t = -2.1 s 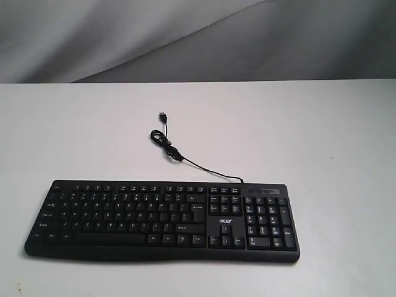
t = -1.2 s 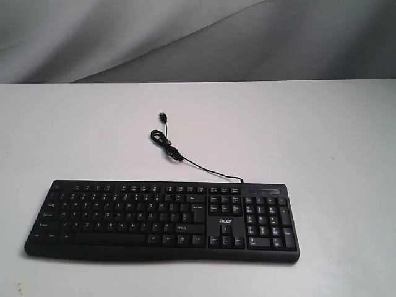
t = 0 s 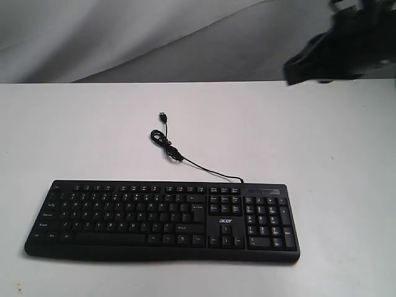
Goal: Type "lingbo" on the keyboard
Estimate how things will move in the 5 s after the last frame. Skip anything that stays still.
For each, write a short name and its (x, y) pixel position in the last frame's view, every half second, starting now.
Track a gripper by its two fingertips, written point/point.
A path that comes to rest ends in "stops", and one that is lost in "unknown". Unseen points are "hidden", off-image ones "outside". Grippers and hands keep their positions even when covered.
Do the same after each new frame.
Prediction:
robot's right gripper: (288, 70)/(288, 70) (155, 183)/(155, 183) (147, 210)/(147, 210) (147, 213)/(147, 213) (148, 216)/(148, 216) (128, 200)/(128, 200) (134, 204)/(134, 204) (128, 198)/(128, 198) (115, 221)/(115, 221) (116, 225)/(116, 225) (106, 213)/(106, 213)

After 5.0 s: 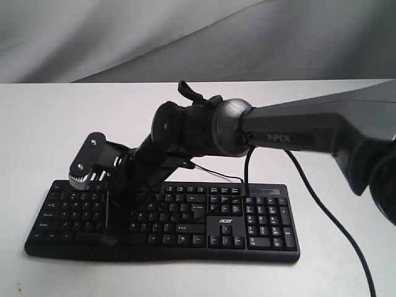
robot's right gripper: (106, 213)/(106, 213) (97, 214)/(97, 214) (104, 213)/(104, 213) (104, 215)/(104, 215) (102, 215)/(102, 215) (105, 224)/(105, 224) (104, 225)/(104, 225) (139, 202)/(139, 202) (146, 199)/(146, 199) stops

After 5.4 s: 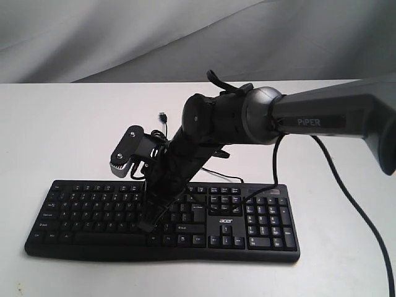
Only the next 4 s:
robot's right gripper: (146, 204)/(146, 204) (146, 200)/(146, 200) (156, 83)/(156, 83) outside outside outside outside outside outside

